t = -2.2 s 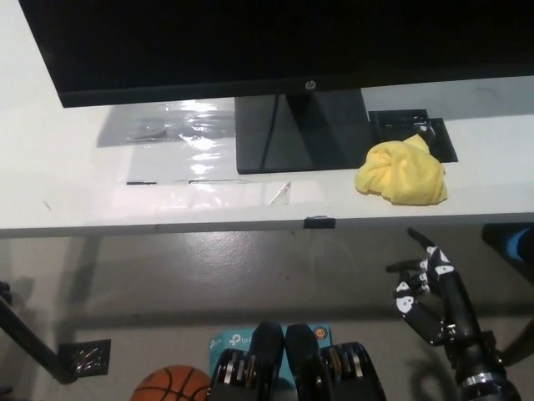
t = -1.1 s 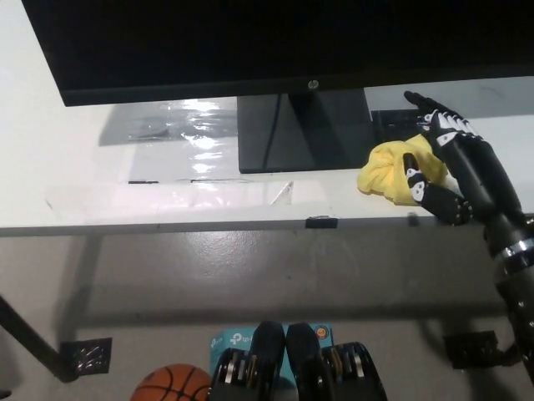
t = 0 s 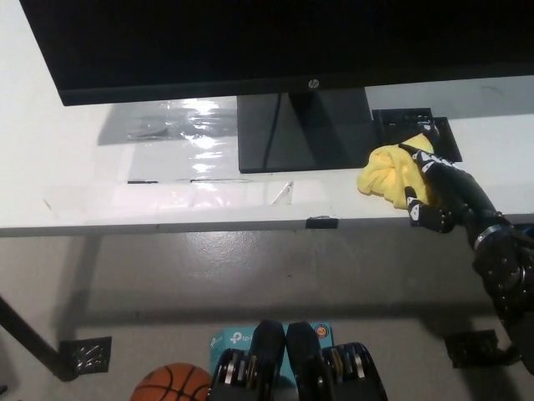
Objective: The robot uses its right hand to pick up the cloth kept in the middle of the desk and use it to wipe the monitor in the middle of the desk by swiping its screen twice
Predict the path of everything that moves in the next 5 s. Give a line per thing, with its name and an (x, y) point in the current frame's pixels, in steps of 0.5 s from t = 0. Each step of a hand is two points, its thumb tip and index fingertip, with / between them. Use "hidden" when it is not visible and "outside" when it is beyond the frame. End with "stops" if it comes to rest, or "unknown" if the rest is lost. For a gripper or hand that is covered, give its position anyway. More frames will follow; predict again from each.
yellow cloth: (401, 174) (395, 190) (397, 196) (406, 183) (471, 134) (532, 90) hidden (472, 34) (422, 39) (351, 28) (281, 14)
black HP monitor: (285, 57) (285, 57) (285, 57) (285, 57) (285, 57) (285, 57) (285, 57) (284, 57) (273, 57) stops
right robot hand: (409, 187)/(400, 145) (406, 179)/(401, 159) (413, 176)/(395, 166) (431, 168)/(427, 157) outside outside outside (513, 25)/(516, 13) (459, 20)/(458, 8) (384, 6)/(387, 1) (313, 1)/(316, 0)

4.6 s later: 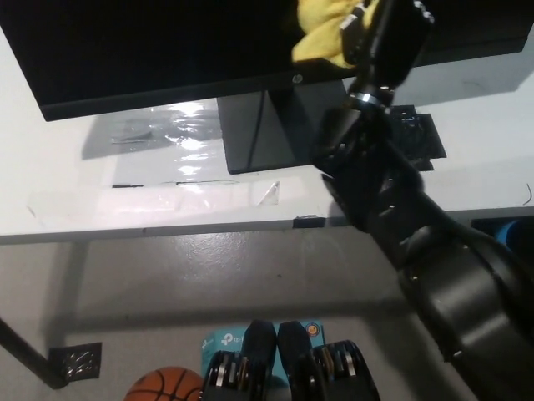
yellow cloth: (335, 25) (267, 11) (227, 0) (312, 1) (438, 16) (471, 60) (421, 46) (363, 35) (288, 29) (227, 28) (270, 49)
black HP monitor: (267, 55) (273, 55) (280, 54) (287, 53) (281, 54) (275, 54) (276, 54) (267, 55) (265, 55) (272, 54) (281, 53)
right robot hand: (368, 3)/(372, 0) (299, 1)/(302, 0) (259, 0)/(262, 0) (348, 0)/(355, 0) (477, 4)/(483, 1) (518, 19)/(515, 4) (464, 6)/(467, 0) (406, 0)/(411, 0) (332, 0)/(336, 0) (271, 0)/(275, 0) (310, 13)/(313, 6)

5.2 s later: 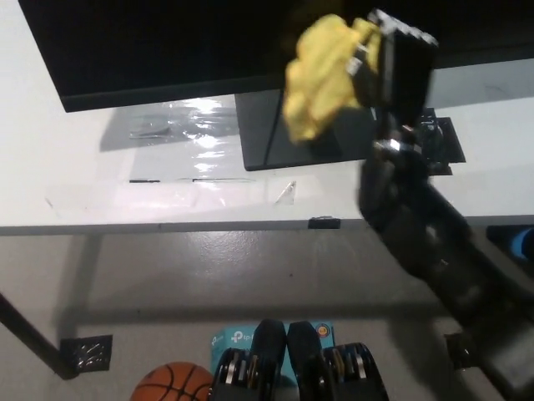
yellow cloth: (327, 74) (395, 157) (405, 185) (412, 161) (392, 166) (386, 175) (398, 181) stops
right robot hand: (367, 40)/(367, 18) (439, 121)/(434, 107) (444, 159)/(439, 148) (445, 134)/(442, 121) (419, 134)/(421, 118) (405, 169)/(411, 134) (413, 199)/(431, 118) (448, 197)/(467, 121) (408, 302)/(401, 287) (409, 329)/(400, 323) (408, 316)/(402, 307)

